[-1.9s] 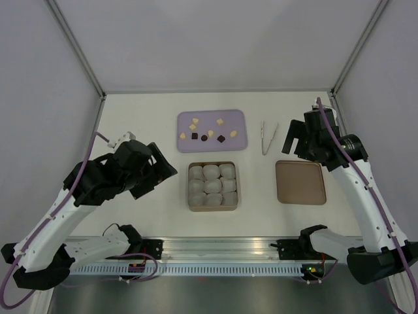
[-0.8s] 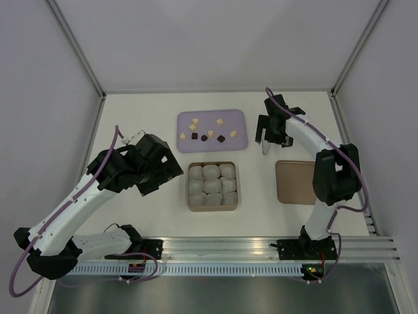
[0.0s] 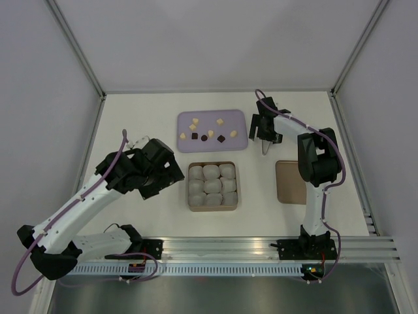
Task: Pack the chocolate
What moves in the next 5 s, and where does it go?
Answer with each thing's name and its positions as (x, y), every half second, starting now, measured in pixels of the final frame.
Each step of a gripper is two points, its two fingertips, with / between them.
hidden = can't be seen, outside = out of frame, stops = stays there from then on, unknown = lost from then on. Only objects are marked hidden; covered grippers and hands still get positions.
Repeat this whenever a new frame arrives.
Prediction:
metal tongs with white tips: (268, 137) (268, 137) (267, 138) (265, 140) (261, 143) (248, 140) (238, 139) (230, 139) (230, 141) stops
robot's left gripper: (158, 191)/(182, 178) (157, 191)/(180, 178) (157, 191)/(180, 178) (156, 191)/(179, 178) (154, 193)/(176, 179) (152, 195)/(172, 179) (151, 196)/(171, 179) (149, 195)/(168, 178) stops
robot's right gripper: (255, 139)/(273, 142) (258, 138)/(272, 141) (262, 139)/(271, 141) (265, 144)/(271, 144) (260, 146)/(267, 146) (242, 140)/(250, 140) (229, 141)/(237, 143) (225, 141)/(233, 145) (225, 144)/(233, 147) stops

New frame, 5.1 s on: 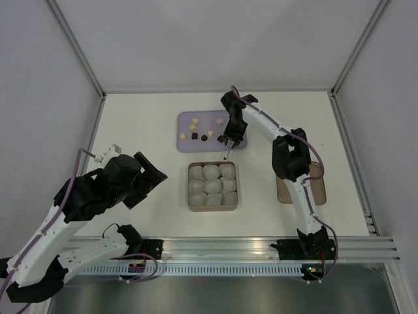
metal tongs with white tips: (230, 145) (234, 145) (238, 149) (244, 165) (239, 179) (236, 181) (236, 182) stops
oval white chocolate: hidden hidden hidden (234, 152) (228, 165) (227, 169) hidden hidden hidden hidden hidden
robot's right gripper: (227, 146)/(232, 148) (234, 146)/(239, 147) (237, 149)/(242, 149) (244, 167)/(249, 167) (237, 184)/(242, 182) (235, 185)/(241, 184) (233, 183)/(238, 182) (232, 186)/(238, 184) stops

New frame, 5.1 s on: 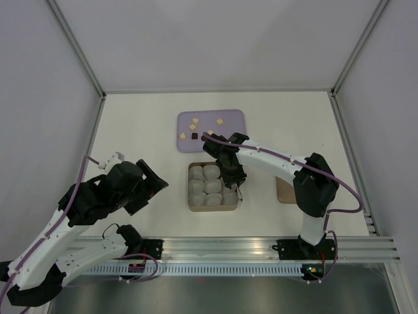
metal tongs with white tips: (234, 184) (233, 183) (233, 183) (232, 169) (230, 152) (228, 135) (226, 127) (226, 127) (227, 129) stops
robot's right gripper: (231, 188)/(237, 186) (230, 186)/(236, 185) (230, 186)/(236, 185) (229, 184)/(236, 182) (224, 174)/(231, 173) (226, 137)/(233, 136) (222, 127)/(230, 124) (222, 128)/(229, 125) (224, 132)/(231, 130) (224, 134)/(232, 132) (225, 135)/(232, 133)

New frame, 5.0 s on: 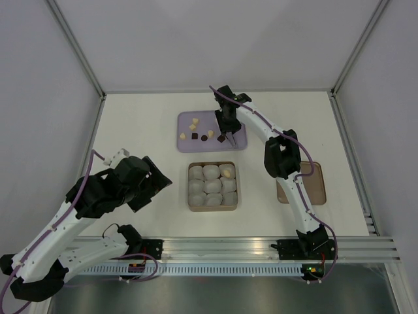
metal tongs with white tips: (227, 132) (228, 133) (229, 133) (229, 139) (224, 163) (221, 179) (220, 180) stops
square white chocolate: hidden hidden hidden (220, 128) (213, 150) (210, 167) (210, 169) (210, 171) hidden hidden hidden
robot's right gripper: (225, 135)/(232, 133) (226, 135)/(231, 134) (229, 136)/(234, 135) (233, 137)/(238, 136) (219, 171)/(225, 169) (218, 182)/(224, 180) (218, 184)/(223, 182) (218, 186)/(223, 184) (217, 186)/(223, 184) (218, 188)/(223, 186) (215, 184)/(223, 182)

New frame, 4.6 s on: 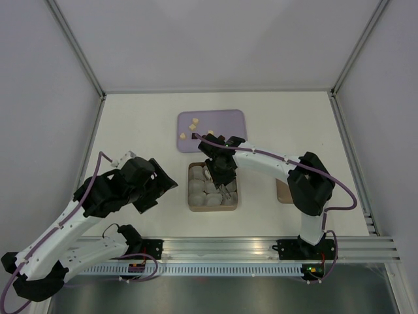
metal tongs with white tips: (219, 183) (217, 181) (221, 176) (218, 160) (216, 143) stops
robot's right gripper: (218, 187)/(223, 185) (215, 184)/(223, 182) (218, 178)/(225, 176) (214, 137)/(221, 136) (211, 141)/(219, 140) (213, 144)/(221, 143) (213, 145)/(221, 144) (212, 146)/(220, 145) (214, 148)/(221, 146) stops

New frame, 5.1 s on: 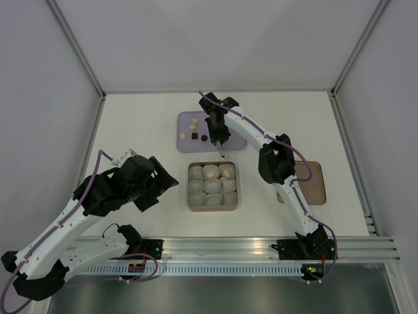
metal tongs with white tips: (217, 142) (212, 133) (212, 132) (213, 132) (219, 135) (225, 137) (231, 141) (236, 144) (228, 157) (212, 175) (205, 182)
teardrop white chocolate: hidden hidden hidden hidden hidden (223, 124) hidden hidden (209, 153) (203, 162) (195, 169)
robot's right gripper: (216, 145)/(220, 144) (210, 135)/(218, 134) (208, 133)/(216, 132) (211, 133)/(216, 132) (212, 123)/(217, 122) (221, 126)/(226, 126) (230, 145)/(235, 144) (238, 148)/(243, 147) (233, 151)/(239, 150) (211, 181)/(217, 178) (205, 186)/(210, 184)

